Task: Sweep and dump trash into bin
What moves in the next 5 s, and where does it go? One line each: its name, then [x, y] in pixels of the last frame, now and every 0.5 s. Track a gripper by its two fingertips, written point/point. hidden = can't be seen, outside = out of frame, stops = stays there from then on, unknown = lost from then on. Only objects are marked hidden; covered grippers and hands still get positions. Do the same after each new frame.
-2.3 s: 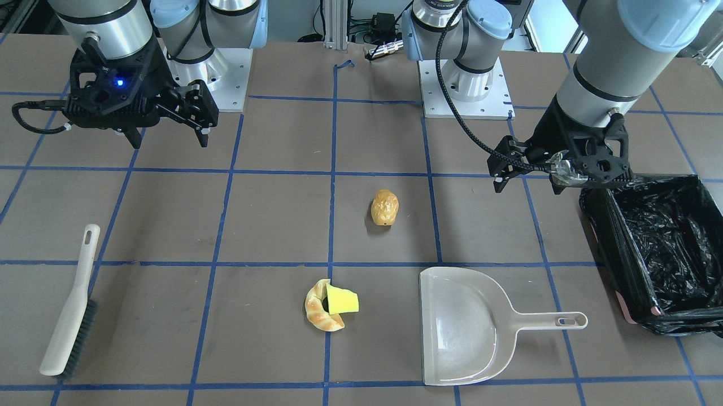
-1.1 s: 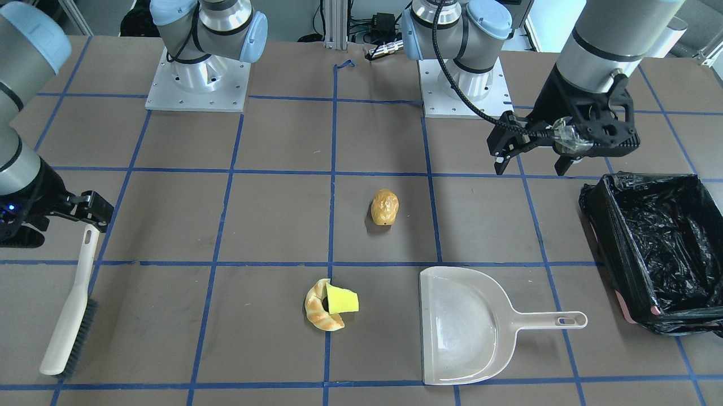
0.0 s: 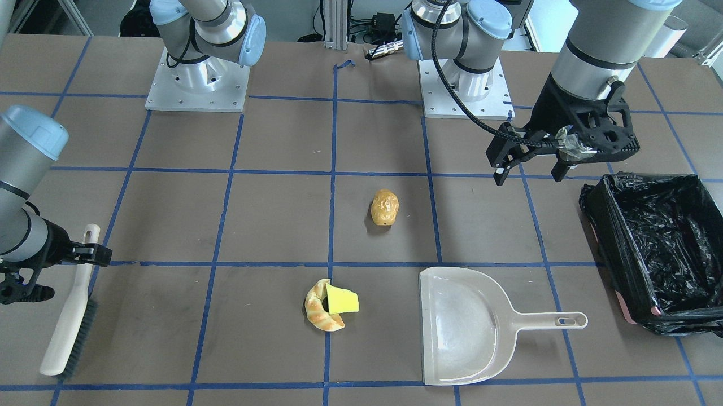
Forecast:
white hand brush: [71, 308] [72, 308] [73, 308] [109, 304] [154, 298] [200, 293] [255, 286] [307, 281] [334, 289] [361, 297] [376, 301]
beige dustpan: [477, 325] [477, 325] [477, 325] [477, 325] [477, 325] [477, 325] [477, 325] [478, 325] [485, 323] [493, 322] [492, 323]
curved croissant: [321, 307] [321, 307] [321, 307] [321, 307] [321, 307] [321, 307] [323, 307] [327, 309] [355, 318] [384, 328] [398, 333]
yellow sponge piece: [342, 300] [342, 300] [342, 300] [342, 300] [342, 300] [342, 300] [342, 300] [345, 301] [374, 312] [403, 323] [416, 327]
robot's left gripper: [551, 179]/[499, 183] [539, 192]/[510, 221] [545, 209]/[532, 247] [543, 237]/[543, 279] [541, 273]/[546, 317] [550, 294]/[557, 339] [544, 300]/[550, 344] [541, 302]/[548, 342] [542, 315]/[545, 330] [555, 311]/[558, 327] [556, 308]/[560, 324]
robot's right gripper: [103, 261]/[60, 258] [103, 254]/[75, 252] [103, 250]/[80, 249] [95, 249]/[82, 248] [126, 234]/[112, 233] [225, 223]/[212, 221] [290, 213]/[278, 211] [321, 216]/[310, 214] [345, 226]/[333, 224] [371, 231]/[359, 229] [386, 236]/[375, 235]

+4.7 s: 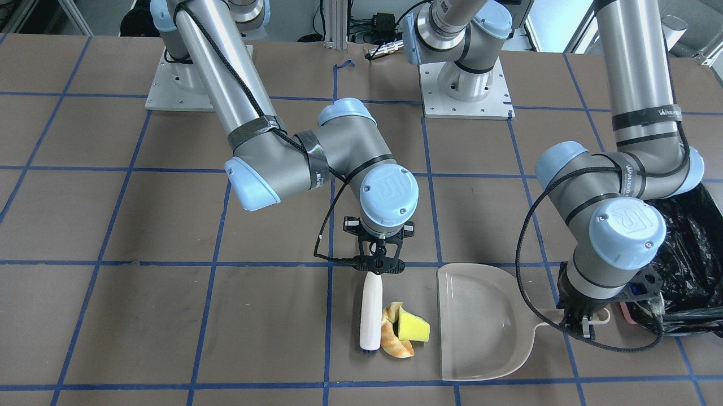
white hand brush: [372, 300] [379, 301] [391, 302] [413, 300] [433, 299] [441, 301] [421, 301] [400, 295] [376, 248] [352, 200] [340, 171]
beige dustpan: [496, 321] [489, 324] [484, 326] [482, 327] [480, 328] [479, 328] [479, 328] [478, 325] [471, 294] [464, 264] [458, 243]
curved croissant: [394, 332] [401, 334] [413, 336] [436, 340] [457, 343] [465, 338] [455, 340] [446, 337] [439, 307] [432, 276] [427, 255]
yellow sponge piece: [413, 327] [418, 328] [428, 328] [450, 328] [471, 327] [483, 327] [483, 326] [482, 323] [475, 293] [468, 264] [462, 244]
robot's left gripper: [561, 309]/[564, 325] [552, 308]/[556, 324] [550, 309]/[554, 325] [546, 311]/[550, 327] [545, 311]/[549, 327] [544, 311]/[548, 327] [545, 311]/[549, 327] [544, 305]/[548, 320] [537, 279]/[540, 294] [529, 248]/[531, 262] [518, 227]/[520, 240]
robot's right gripper: [380, 234]/[369, 233] [388, 236]/[376, 235] [398, 237]/[386, 236] [417, 234]/[406, 234] [438, 232]/[427, 233] [446, 232]/[434, 233] [432, 227]/[420, 228] [384, 216]/[371, 216] [344, 158]/[332, 157] [349, 125]/[338, 123] [356, 117]/[346, 115]

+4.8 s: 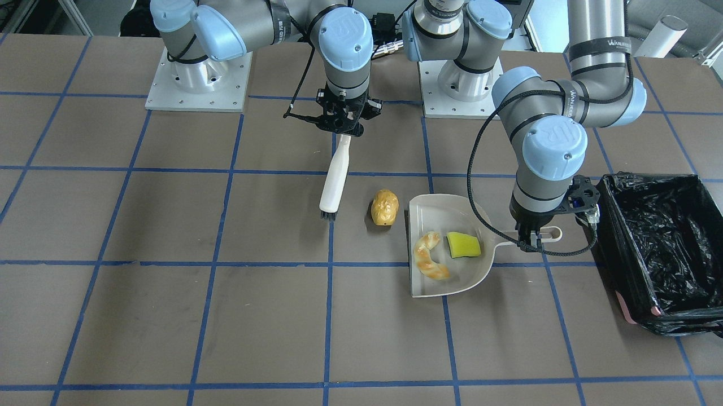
white hand brush: [337, 169] [347, 173] [357, 177] [372, 187] [393, 201] [413, 214] [408, 215] [369, 219] [314, 224] [237, 257] [184, 271]
beige dustpan: [459, 244] [455, 240] [452, 237] [451, 236] [451, 236] [451, 237] [451, 237] [447, 237] [442, 237] [453, 233] [507, 223]
brown potato: [384, 208] [384, 208] [384, 208] [395, 209] [416, 212] [436, 215] [430, 215] [424, 215] [418, 214] [429, 208] [485, 198]
curved croissant: [428, 256] [425, 253] [423, 250] [423, 250] [426, 252] [429, 255] [428, 255] [424, 255] [417, 256] [427, 255] [482, 245]
yellow sponge piece: [463, 245] [460, 242] [456, 239] [455, 240] [458, 245] [460, 249] [459, 251] [455, 252] [448, 253] [461, 252] [514, 243]
robot's left gripper: [520, 231]/[522, 244] [516, 228]/[517, 241] [511, 227]/[512, 239] [510, 226]/[511, 238] [511, 227]/[512, 239] [511, 227]/[512, 239] [510, 228]/[512, 240] [509, 228]/[511, 240] [504, 230]/[505, 243] [524, 230]/[526, 244] [566, 231]/[571, 246]
robot's right gripper: [355, 118]/[345, 116] [361, 115]/[351, 113] [372, 119]/[362, 117] [385, 134]/[375, 132] [405, 147]/[395, 146] [425, 159]/[414, 158] [422, 161]/[411, 160] [400, 156]/[389, 156] [329, 159]/[316, 158] [241, 192]/[227, 190] [142, 221]/[128, 220]

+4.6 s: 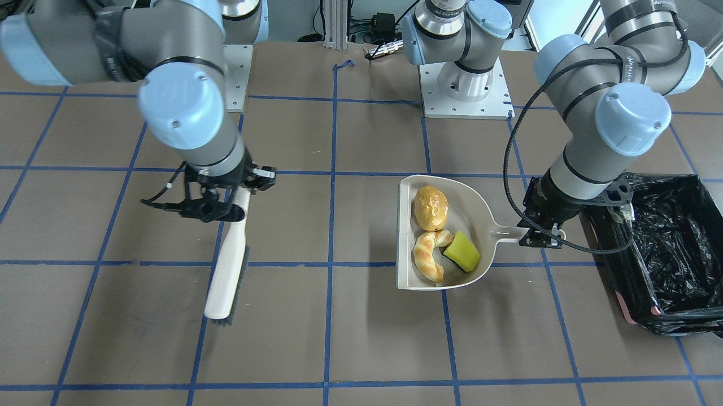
white hand brush: [229, 261] [179, 272] [128, 284] [77, 296] [78, 295] [81, 293] stops
beige dustpan: [454, 232] [513, 222] [572, 211] [631, 201] [664, 205] [697, 210] [722, 215] [722, 225] [722, 244] [722, 240] [722, 236]
brown potato: [430, 208] [492, 197] [553, 187] [615, 176] [650, 181] [685, 186] [714, 192] [717, 202] [687, 205] [670, 211] [653, 216]
curved croissant: [428, 255] [488, 244] [548, 233] [608, 223] [643, 225] [678, 229] [706, 233] [709, 243] [705, 256] [708, 252] [711, 247]
yellow sponge piece: [462, 251] [521, 242] [579, 232] [637, 222] [669, 225] [699, 227] [722, 229] hidden hidden hidden hidden
robot's left gripper: [527, 230]/[530, 245] [572, 230]/[576, 245] [639, 220]/[644, 234] [701, 208]/[705, 221] outside outside outside outside outside outside outside
robot's right gripper: [230, 195]/[216, 194] [133, 223]/[119, 223] [94, 237]/[81, 237] [93, 238]/[80, 238] [97, 237]/[82, 237] [100, 237]/[81, 238] [103, 238]/[75, 239] [89, 225]/[37, 225] [96, 195]/[33, 197] [154, 170]/[88, 171] [167, 134]/[101, 133]

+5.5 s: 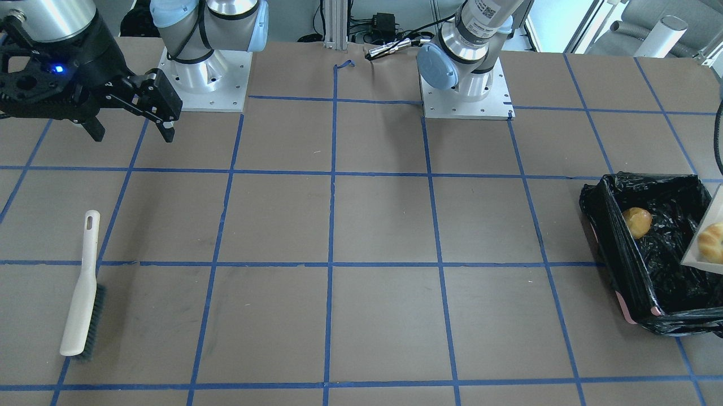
beige dustpan: [722, 232] hidden hidden hidden hidden hidden hidden hidden hidden [693, 239] [627, 245]
curved croissant: [714, 242] [647, 249] [641, 249] [641, 249] [641, 249] [641, 249] [641, 249] [641, 249] [641, 249] [641, 249] hidden
robot's left gripper: outside outside outside outside outside outside outside outside outside outside [722, 243]/[717, 258]

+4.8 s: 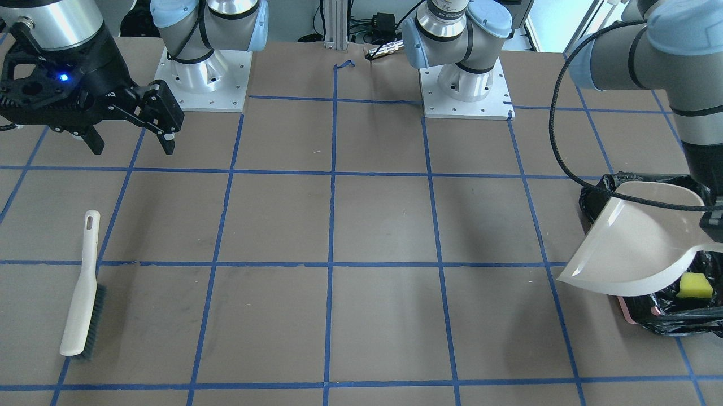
beige dustpan: [648, 239] [585, 257] [524, 276] [506, 297] [488, 318] [475, 334] [473, 337] [472, 337] [473, 335] [473, 333] [473, 328]
robot's left gripper: outside [663, 252]/[663, 268] [592, 268]/[596, 283] [560, 287]/[564, 302] [554, 310]/[558, 325] [539, 319]/[544, 334] [539, 322]/[544, 337] [538, 317]/[544, 334] [536, 308]/[543, 331] [538, 314]/[543, 330] [540, 314]/[543, 329]

